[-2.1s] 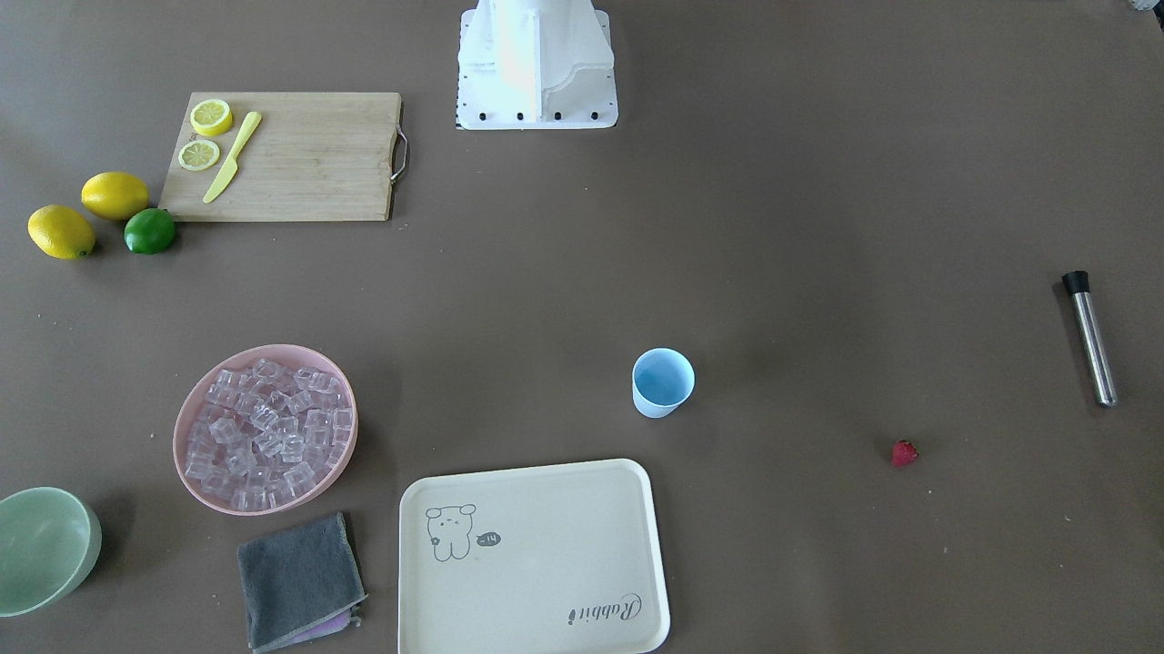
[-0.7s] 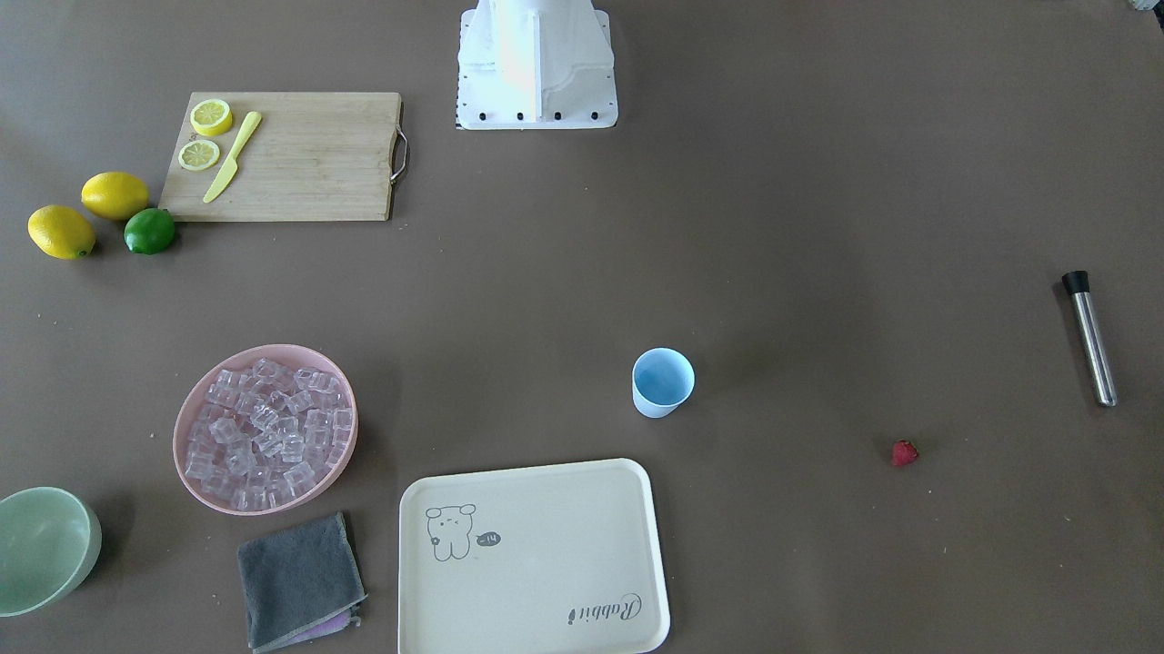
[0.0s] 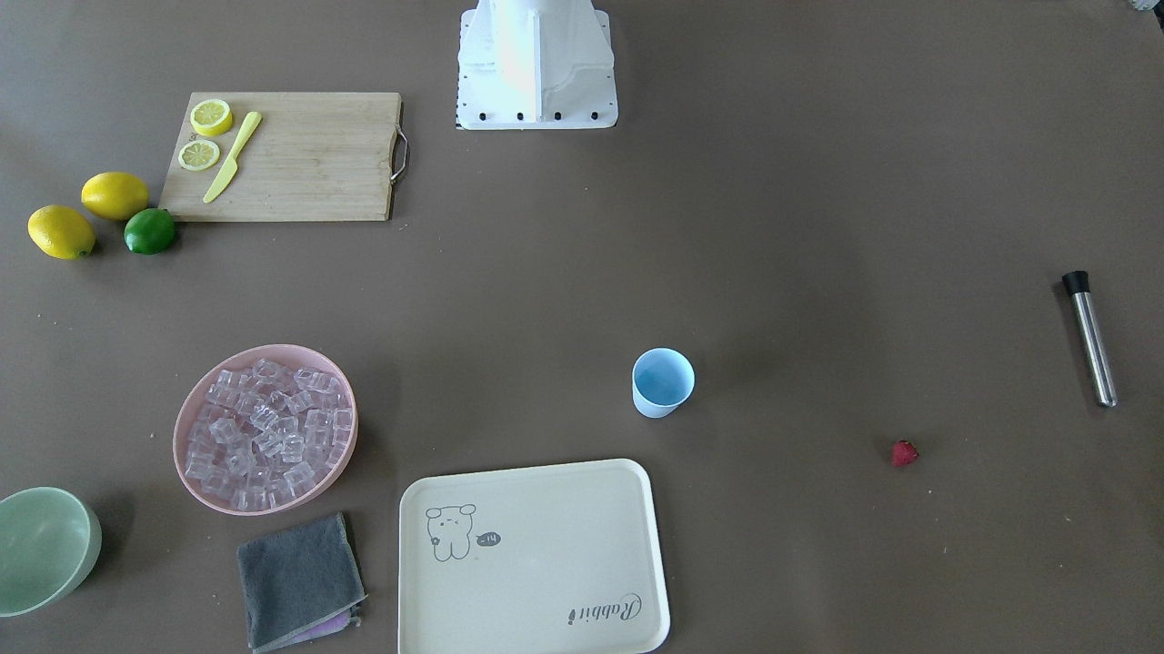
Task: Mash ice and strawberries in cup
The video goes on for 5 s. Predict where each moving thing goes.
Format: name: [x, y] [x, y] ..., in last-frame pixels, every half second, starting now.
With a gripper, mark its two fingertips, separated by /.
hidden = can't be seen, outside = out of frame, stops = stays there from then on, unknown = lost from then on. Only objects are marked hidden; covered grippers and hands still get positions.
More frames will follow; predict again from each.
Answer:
robot's left gripper: outside outside outside outside outside outside outside outside outside/[1161, 417] stops
robot's right gripper: outside outside outside [109, 348]/[7, 381] [225, 364]/[137, 391] [266, 361]/[194, 384] [283, 381]/[217, 403] [289, 407]/[226, 427] [295, 408]/[233, 428] [302, 403]/[241, 422] [305, 402]/[248, 421]

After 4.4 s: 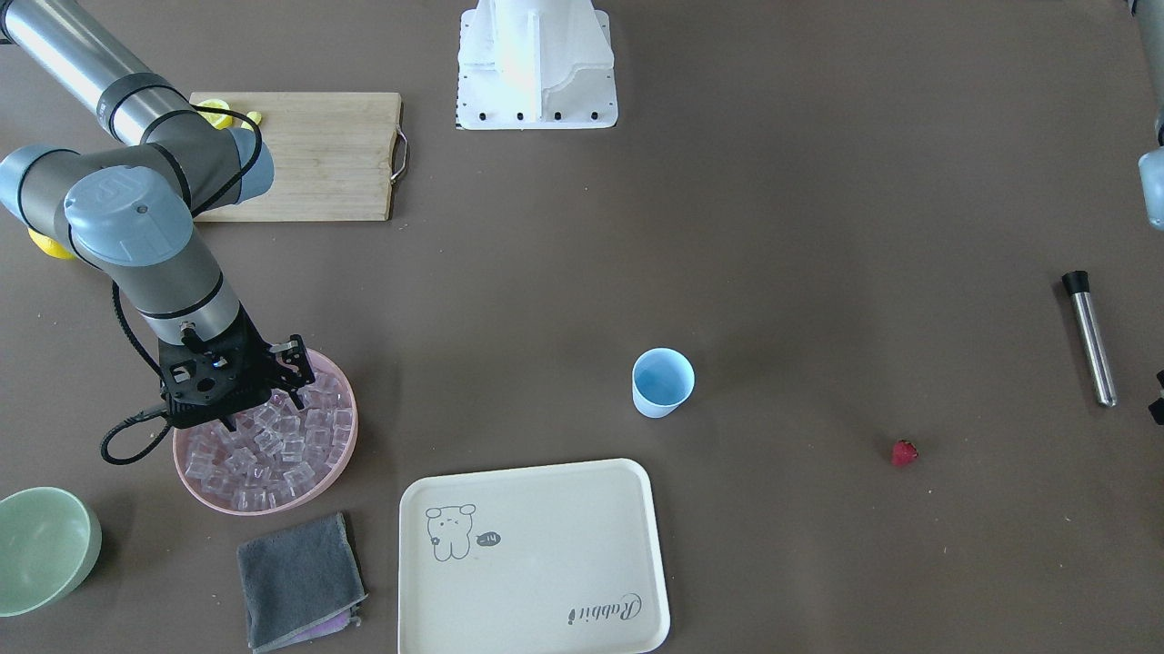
clear ice cube: [264, 416] [263, 417] [262, 419] [260, 420] [252, 420] [261, 420] [301, 421] [400, 411] [500, 400] [589, 387] [642, 369]
robot's left gripper: outside/[1160, 417] outside/[1161, 415] outside/[1161, 416] outside/[1160, 416] outside outside/[1161, 424] outside/[1153, 421] outside/[1120, 410] outside/[1104, 408] stops
robot's right gripper: [301, 404]/[240, 423] [305, 402]/[246, 421] [294, 409]/[258, 421] [276, 416]/[255, 423] [267, 418]/[247, 424] [266, 415]/[245, 422] [317, 415]/[294, 423] [421, 393]/[399, 404] [538, 381]/[517, 393] [613, 372]/[595, 383] [650, 357]/[633, 368]

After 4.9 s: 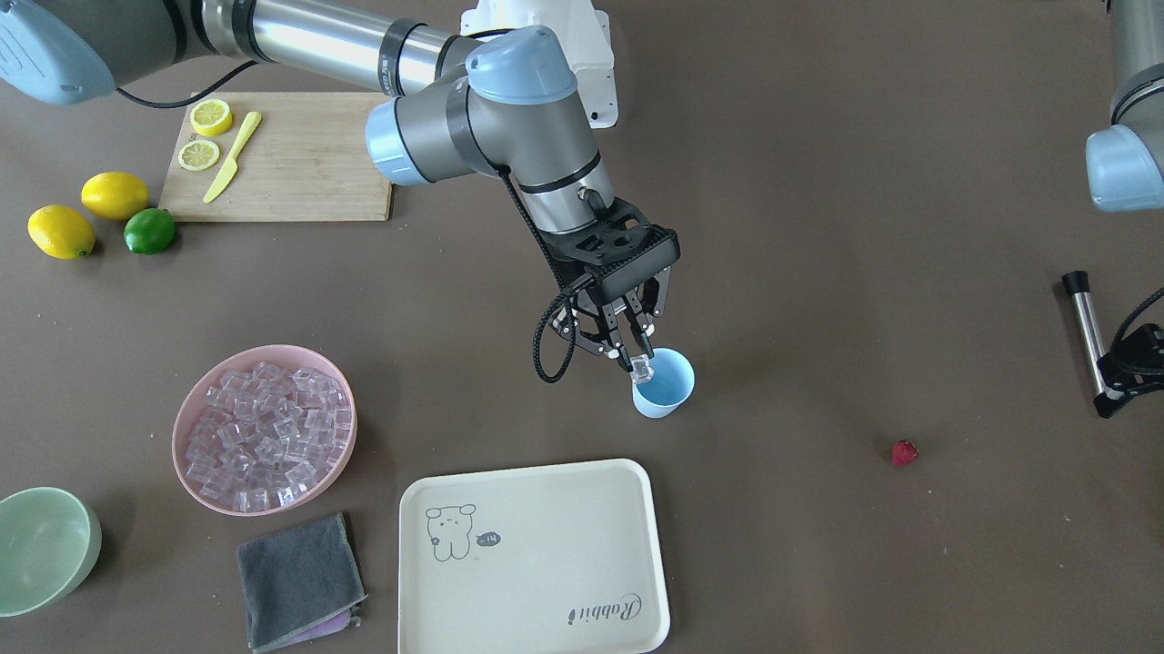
clear ice cube: [640, 369] [649, 369] [658, 369] [667, 369] hidden hidden hidden hidden hidden hidden hidden
robot's left gripper: outside/[1104, 410] outside/[1105, 409] outside/[1104, 408] outside/[1101, 410] outside/[1092, 409] outside/[1086, 410] outside/[1084, 410] outside/[1082, 411] outside/[1079, 408] outside/[1075, 395] outside/[1073, 392]
robot's right gripper: [647, 358]/[630, 369] [658, 351]/[643, 362] [669, 349]/[654, 360] [674, 358]/[659, 368] [674, 363]/[659, 372] [690, 362]/[666, 378] [702, 360]/[639, 400] [632, 401]/[554, 444] [505, 434]/[414, 476] [345, 435]/[251, 472] [238, 433]/[147, 460]

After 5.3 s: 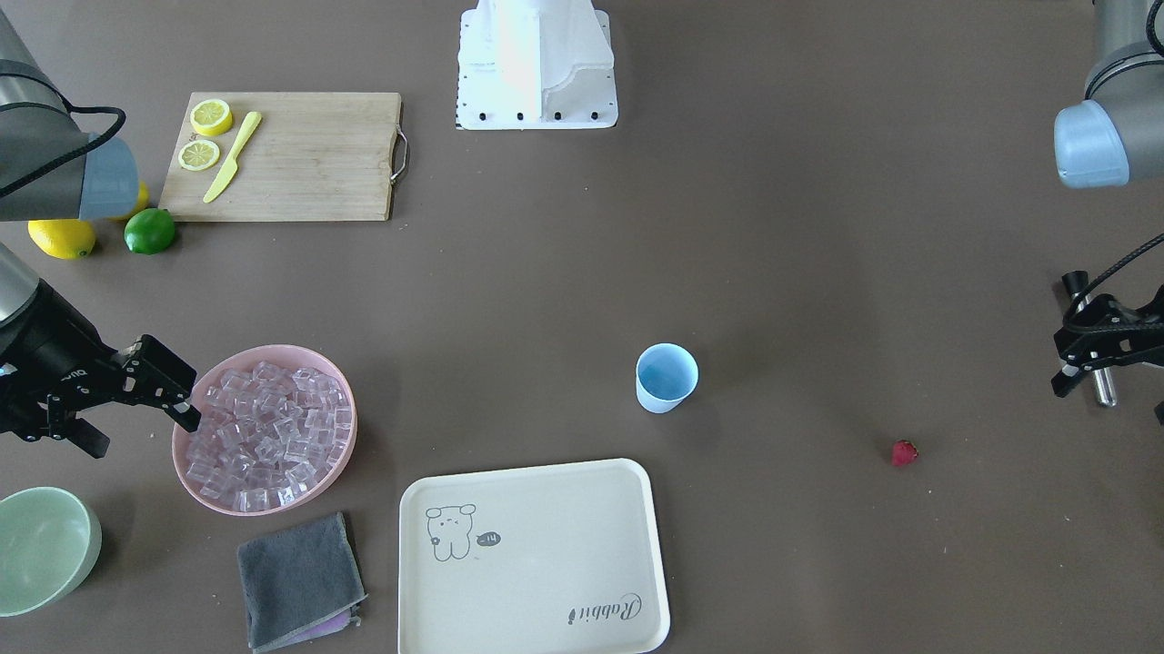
clear ice cube: [286, 429] [286, 429] [286, 429] [286, 429] [286, 429] [286, 429] [288, 428] [284, 430] [271, 436] [258, 443] [352, 423]
robot's left gripper: [1158, 419]/[1061, 391] [1105, 416]/[1014, 386] [1103, 419]/[1011, 389] [1116, 424]/[1021, 395] stops
robot's right gripper: [198, 426]/[113, 450] [215, 426]/[129, 447] [302, 410]/[220, 430] [322, 405]/[247, 423] [311, 415]/[252, 429] [313, 418]/[252, 432] [319, 416]/[265, 429] [305, 424]/[284, 430] [288, 432]/[269, 437] [268, 439]/[248, 444] [360, 418]/[339, 426]

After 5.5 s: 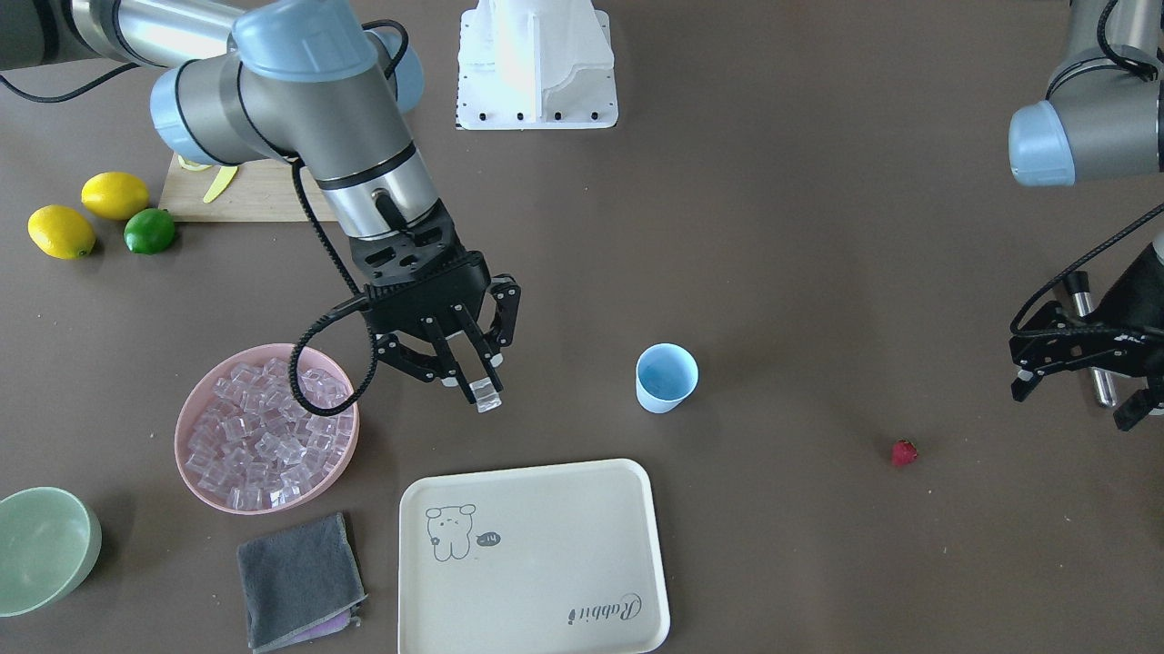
clear ice cube: [484, 394] [568, 389] [647, 382] [663, 367] hidden hidden hidden hidden hidden hidden hidden
robot's left gripper: [1116, 423]/[1019, 395] [1113, 425]/[1017, 397] [1115, 430]/[1019, 403] [1123, 436]/[1026, 410] [1130, 438]/[1033, 413] [1138, 444]/[1040, 421] [1138, 448]/[1040, 425] [1137, 450]/[1039, 425] [1134, 450]/[1036, 424] stops
robot's right gripper: [495, 390]/[475, 399] [610, 370]/[591, 380] [659, 379]/[642, 388] [675, 360]/[660, 369] [681, 352]/[667, 361] [682, 368]/[668, 377] [692, 366]/[661, 387] [680, 356]/[619, 399] [550, 385]/[476, 429] [405, 383]/[319, 418] [341, 405]/[250, 423]

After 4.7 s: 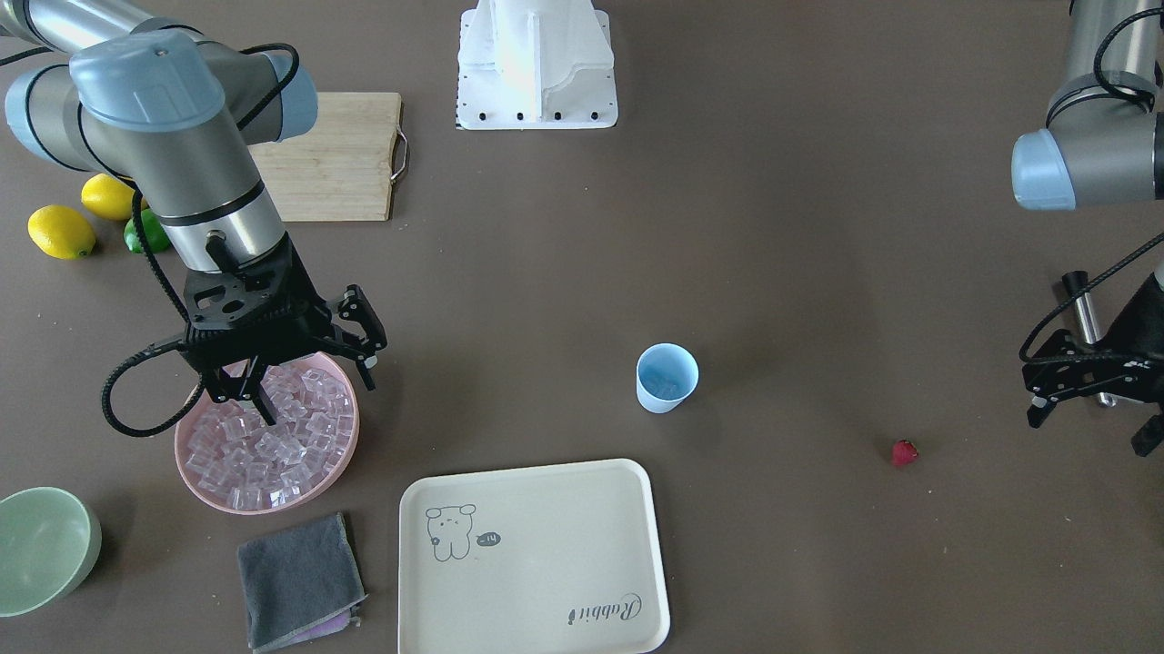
clear ice cube: [267, 447] [267, 447] [267, 447] [268, 447] [270, 447] [273, 449] [277, 452] [279, 454] [278, 452] [359, 445] [440, 437]
robot's right gripper: [371, 388]/[282, 419] [337, 413]/[247, 425] [335, 426]/[251, 432] [318, 430]/[242, 434] [306, 453]/[234, 454] [315, 460]/[247, 460] [306, 462]/[261, 463] [296, 460]/[275, 461] [282, 454]/[260, 455] [307, 464]/[283, 467] [413, 464]/[387, 470]

